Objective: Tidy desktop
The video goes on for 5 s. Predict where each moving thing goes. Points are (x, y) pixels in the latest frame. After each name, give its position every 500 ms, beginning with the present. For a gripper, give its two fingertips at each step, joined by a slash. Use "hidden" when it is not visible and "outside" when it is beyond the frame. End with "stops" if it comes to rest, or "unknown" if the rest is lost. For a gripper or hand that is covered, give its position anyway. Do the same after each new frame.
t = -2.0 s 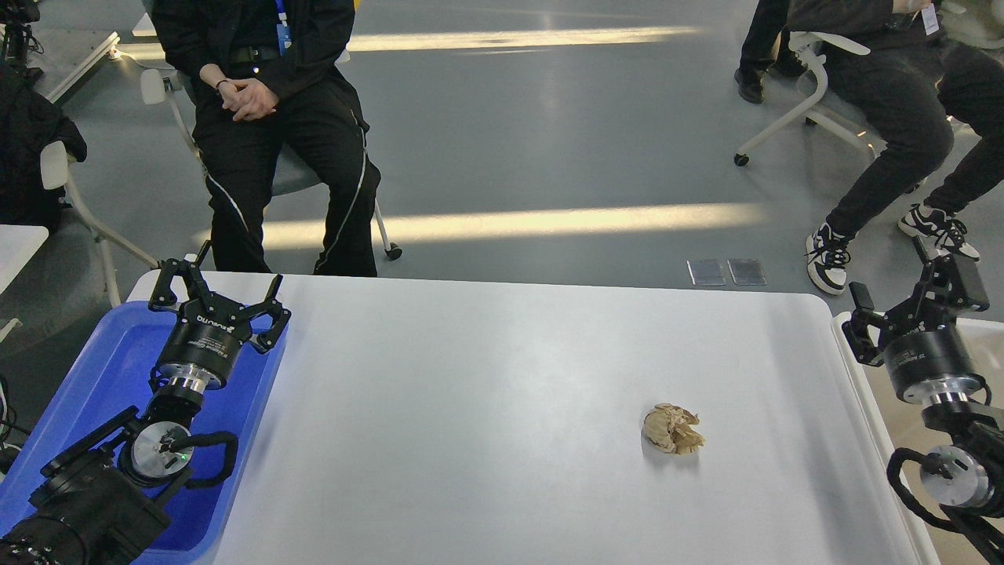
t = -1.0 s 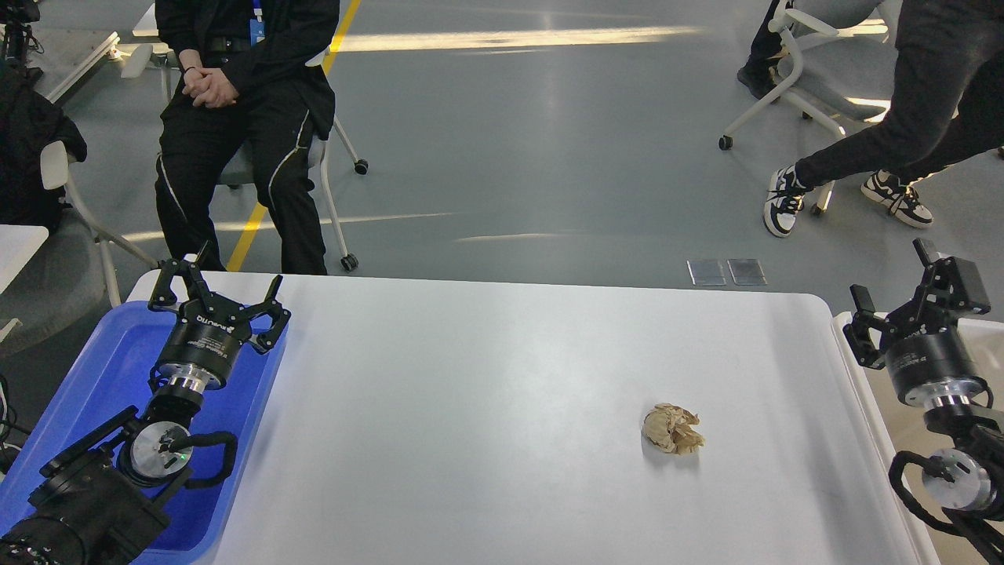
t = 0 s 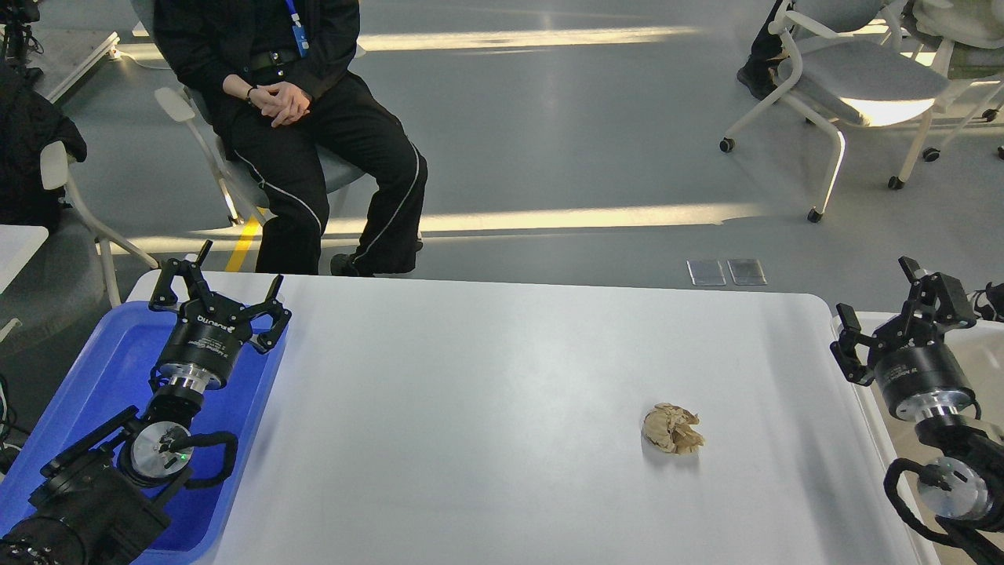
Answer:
robot's right gripper: (918, 256)/(858, 296) (850, 252)/(815, 306) (738, 252)/(759, 292) (661, 322)/(703, 328) (640, 351)/(688, 342) (635, 376)/(683, 357) (629, 402)/(675, 380) (637, 414)/(683, 389) (633, 427)/(678, 403) (634, 427)/(679, 403) (638, 414)/(638, 414)

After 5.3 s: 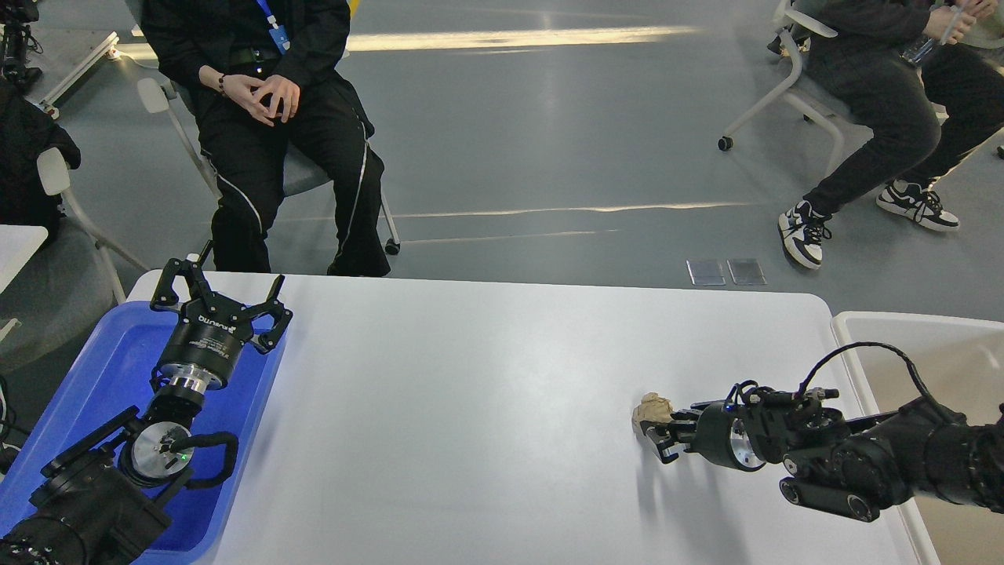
crumpled brown paper ball: (656, 417) (676, 367) (705, 326) (765, 294) (886, 281) (985, 297) (993, 356) (985, 403) (982, 426) hidden hidden
robot's right gripper: (638, 412)/(638, 412) (658, 364)/(658, 364) (682, 319)/(682, 319) (728, 282)/(728, 282) (869, 254)/(869, 254) (993, 269)/(993, 269) outside outside outside outside outside

